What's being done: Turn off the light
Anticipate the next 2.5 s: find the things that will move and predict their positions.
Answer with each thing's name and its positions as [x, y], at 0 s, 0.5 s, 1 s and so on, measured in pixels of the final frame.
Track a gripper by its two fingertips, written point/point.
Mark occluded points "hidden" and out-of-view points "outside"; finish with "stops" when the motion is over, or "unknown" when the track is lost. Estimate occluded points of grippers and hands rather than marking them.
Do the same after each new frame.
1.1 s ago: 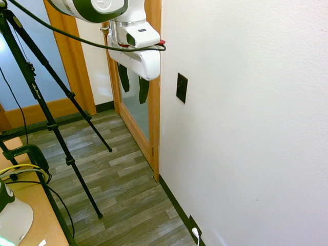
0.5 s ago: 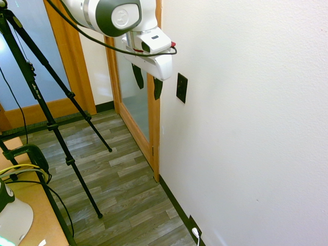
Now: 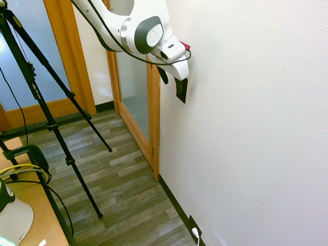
gripper: [179, 91]/[167, 83] [183, 89]/[171, 80] [184, 88]/[176, 81] [181, 86]/[179, 84] [180, 89]/[180, 89] [179, 89]/[179, 89]

